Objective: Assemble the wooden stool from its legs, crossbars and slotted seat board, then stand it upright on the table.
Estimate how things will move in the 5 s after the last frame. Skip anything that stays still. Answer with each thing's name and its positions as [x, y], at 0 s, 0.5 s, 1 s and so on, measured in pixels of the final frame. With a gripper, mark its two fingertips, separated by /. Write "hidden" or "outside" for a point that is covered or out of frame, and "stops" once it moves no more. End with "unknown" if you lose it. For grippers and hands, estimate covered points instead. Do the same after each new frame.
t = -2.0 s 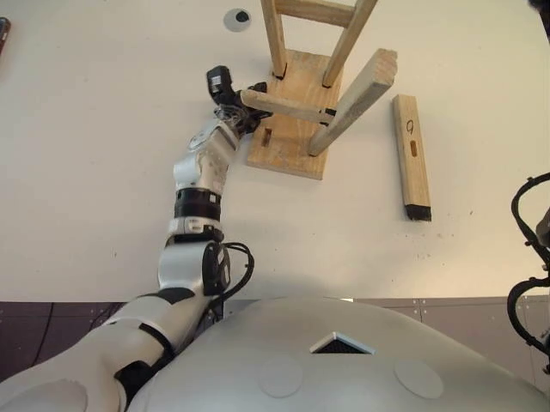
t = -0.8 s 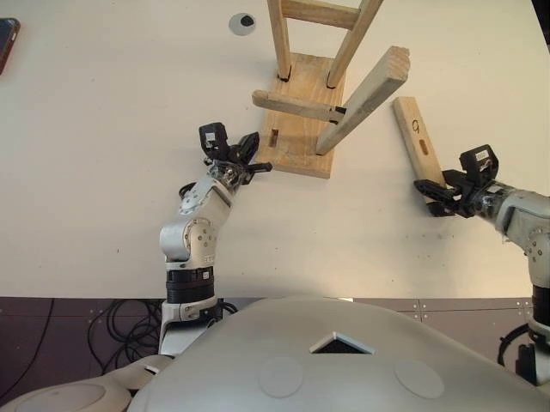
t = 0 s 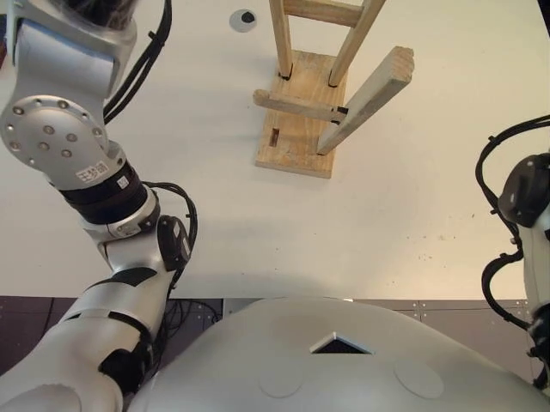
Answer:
wooden stool assembly: [319, 87] [317, 86] [316, 86] [316, 86] [321, 88] [321, 88] [317, 89] [312, 91] [292, 94] [281, 94] [281, 94]
wooden leg marked 9: hidden hidden [374, 4] [217, 2] [239, 54] [217, 104] [218, 96] [219, 87] [201, 82] [182, 82] [192, 85]
left gripper: outside outside outside outside [225, 0]/[206, 0] [201, 105]/[194, 78] [205, 98]/[203, 69] [209, 91]/[211, 60] [192, 90]/[198, 58] [166, 89]/[170, 52] [187, 91]/[191, 59]
right gripper: outside outside [362, 55]/[369, 25] [352, 112]/[352, 74] [368, 100]/[365, 67] [367, 104]/[365, 70] [358, 106]/[358, 72] [350, 108]/[351, 74] [320, 115]/[322, 79] [303, 118]/[309, 81] [303, 118]/[308, 81]

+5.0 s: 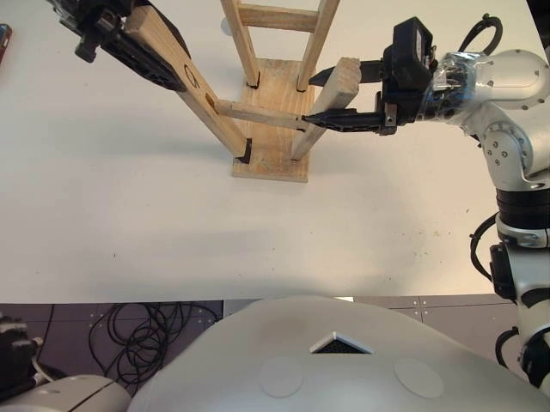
wooden stool assembly: [281, 94] [281, 94] [278, 93] [274, 92] [280, 90] [287, 87] [288, 86] [288, 86] [300, 79] [305, 75] [298, 77]
wooden leg marked 9: [192, 85] [194, 87] [198, 91] [201, 96] [215, 98] [222, 96] [223, 95] [224, 95] [246, 90] [252, 85] [235, 74]
left gripper: [187, 91]/[191, 59] [190, 96]/[194, 65] [199, 102]/[200, 71] [207, 109]/[205, 77] [224, 112]/[222, 79] [232, 109]/[231, 76] [235, 108]/[232, 75] [236, 108]/[234, 76] [259, 110]/[252, 78] outside [215, 53]/[208, 45]
right gripper: [303, 118]/[308, 81] [303, 118]/[308, 81] [304, 118]/[307, 82] [306, 115]/[308, 79] [309, 125]/[308, 82] outside [279, 86]/[278, 67] [271, 114]/[265, 94] [289, 96]/[288, 75] outside [348, 101]/[350, 58]

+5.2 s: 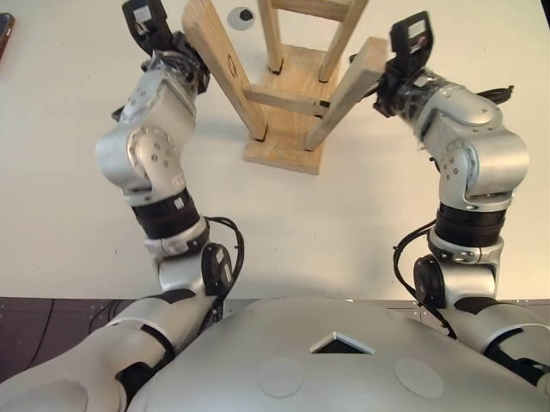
wooden stool assembly: [294, 78] [315, 96] [312, 82] [312, 57] [313, 51] [307, 50] [303, 78] [308, 102] [327, 100] [324, 99] [323, 88]
wooden leg marked 9: [227, 69] [211, 56] [226, 45] [238, 27] [241, 24] [235, 25] [231, 57] [240, 81] [284, 88] [283, 92] [282, 87]
left gripper: [215, 53]/[208, 45] [161, 41]/[144, 42] [247, 148]/[240, 147] [238, 107]/[223, 98] [288, 115]/[267, 100] [300, 109]/[277, 98] [282, 139]/[262, 127] [271, 154]/[256, 141] [239, 84]/[232, 88] [213, 114]/[194, 86] [238, 130]/[221, 91]
right gripper: [348, 101]/[350, 58] [291, 127]/[297, 123] [367, 110]/[371, 107] [366, 116]/[372, 104] [369, 120]/[381, 98] [371, 114]/[385, 90] [368, 122]/[376, 99] [359, 153]/[369, 131] [358, 153]/[363, 144] [375, 182]/[382, 155] [344, 172]/[366, 150]

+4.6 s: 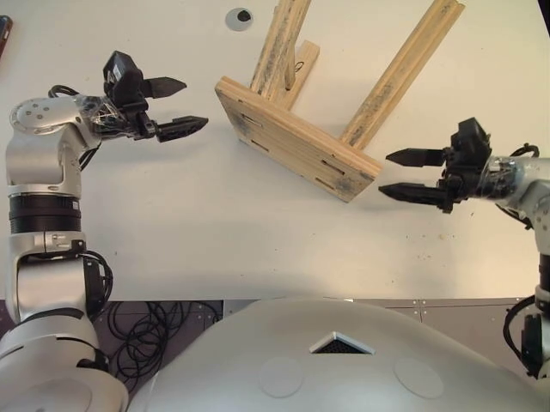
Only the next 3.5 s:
wooden stool assembly: [324, 99] [322, 86] [332, 76] [331, 26] [323, 15] [321, 11] [330, 16] [338, 20]
wooden leg marked 9: [283, 93] [282, 85] [275, 73] hidden hidden [270, 5] [271, 10] [272, 14]
left gripper: [208, 120]/[187, 86] [246, 133]/[229, 92] [271, 106]/[251, 85] [239, 0]/[225, 0] outside outside outside [198, 76]/[189, 85]
right gripper: [378, 188]/[386, 157] [335, 168]/[361, 148] [367, 156]/[387, 137] [413, 82]/[418, 91] outside outside outside [436, 59]/[449, 66]

